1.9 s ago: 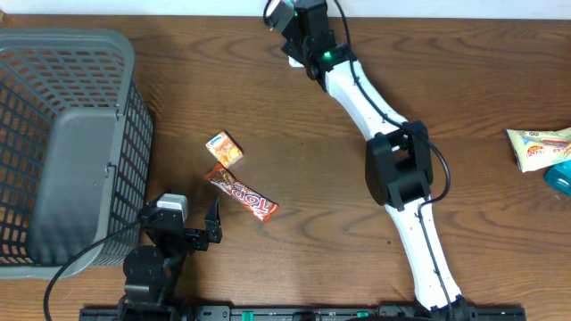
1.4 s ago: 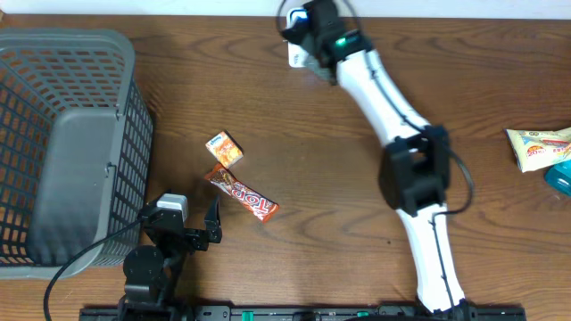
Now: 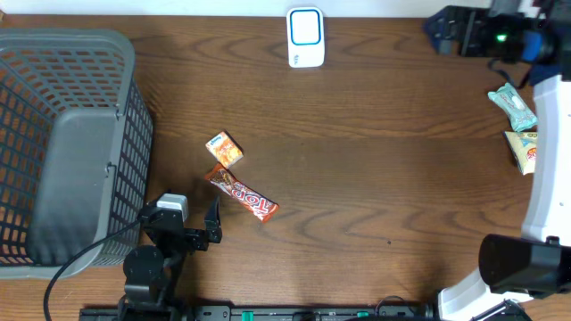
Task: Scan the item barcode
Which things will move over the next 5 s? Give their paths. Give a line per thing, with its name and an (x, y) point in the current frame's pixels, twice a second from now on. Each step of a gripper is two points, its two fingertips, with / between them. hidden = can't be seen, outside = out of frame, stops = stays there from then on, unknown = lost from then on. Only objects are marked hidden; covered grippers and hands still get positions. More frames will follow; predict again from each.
robot's right gripper: (423, 25)/(467, 28) (311, 72)/(347, 66) (310, 81)/(348, 70) (315, 100)/(357, 84) (314, 88)/(357, 72) (292, 96)/(334, 82) (296, 103)/(338, 89) (346, 100)/(399, 85) (322, 107)/(366, 101) (322, 111)/(364, 109) (322, 104)/(360, 107)

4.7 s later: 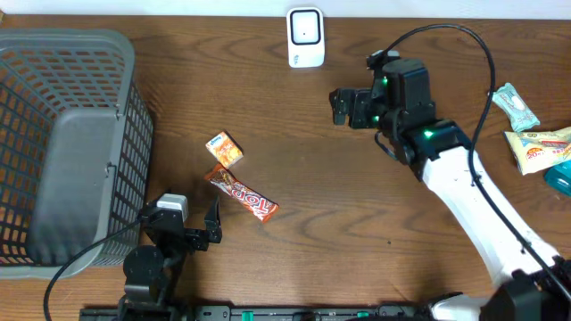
small orange tissue pack: (224, 149) (224, 149) (224, 149) (224, 149) (222, 149) (218, 150) (248, 107) (280, 90) (314, 100) (335, 135) (331, 168)
robot's right gripper: (330, 97)/(372, 97) (315, 97)/(352, 99) (276, 109)/(309, 105) (235, 142)/(263, 130) (223, 161)/(243, 153) (226, 154)/(226, 154) (257, 125)/(257, 125) (292, 85)/(292, 85) (319, 103)/(319, 103) (352, 136)/(352, 136) (338, 173)/(338, 173)

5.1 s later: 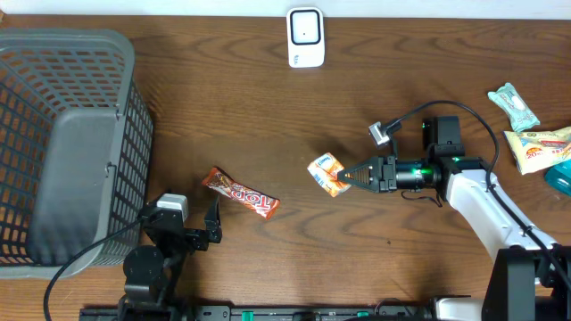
small orange tissue pack: (329, 174) (331, 180) (332, 183) (333, 183) (334, 183) (335, 187) (335, 189) (335, 187) (341, 163) (341, 125) (331, 68)
robot's right gripper: (339, 176)/(339, 176) (341, 184)/(341, 184) (341, 185)/(341, 185) (342, 186)/(342, 186) (343, 185)/(343, 185) (344, 192)/(344, 192) (344, 193)/(344, 193) (343, 189)/(343, 189) (351, 161)/(351, 161) (361, 142)/(361, 142) (347, 77)/(347, 77)

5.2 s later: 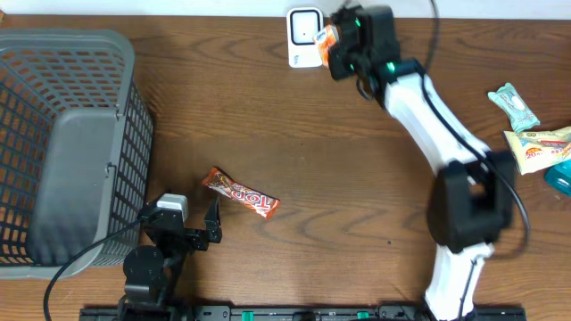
small orange tissue pack: (327, 45) (327, 35) (322, 40) (318, 41) (320, 25) hidden hidden (491, 120) (493, 135) stops
robot's right gripper: (335, 46)/(335, 46) (334, 36)/(334, 36) (339, 43)/(339, 43) (324, 41)/(324, 41) (327, 26)/(327, 26) (317, 30)/(317, 30) (426, 68)/(426, 68) (499, 104)/(539, 111) (441, 43)/(489, 59) (402, 103)/(453, 109) (360, 148)/(399, 142)

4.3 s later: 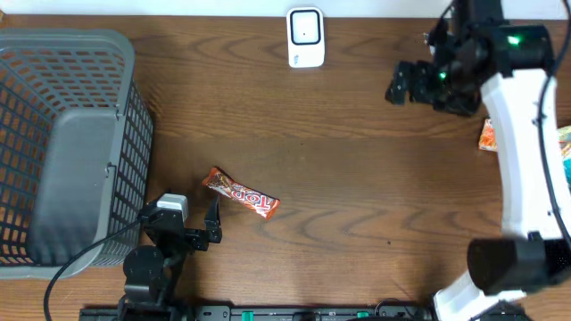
red candy bar: (241, 193) (241, 193) (241, 193) (241, 193) (241, 193) (241, 193) (240, 193) (254, 190) (268, 183) (273, 184) (289, 188)
robot's right gripper: (389, 96)/(435, 106) (390, 124)/(439, 121) (332, 162)/(366, 151) (277, 179)/(309, 157) (250, 203)/(275, 175) (240, 218)/(258, 194) (245, 213)/(256, 197) (258, 197)/(258, 197) (277, 191)/(277, 191) (274, 188)/(274, 188) (294, 190)/(324, 183)

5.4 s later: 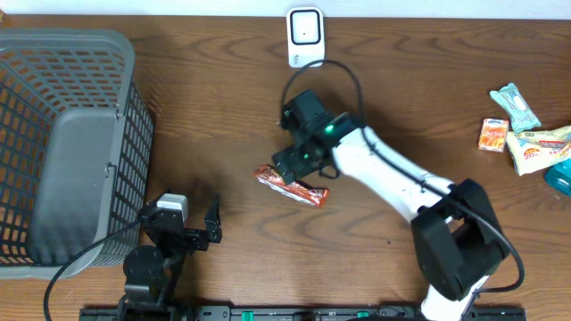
red candy bar: (291, 186) hidden hidden hidden (295, 173) (300, 176) (308, 176) (319, 173) (325, 165) (322, 150) (320, 143)
robot's right gripper: (279, 173)/(315, 155) (274, 198)/(296, 169) (293, 185)/(293, 185) (290, 167)/(290, 167) (285, 172)/(285, 172) (286, 171)/(286, 171) (294, 168)/(294, 168) (314, 165)/(314, 165) (315, 159)/(315, 159) (311, 143)/(311, 143) (299, 138)/(299, 138)

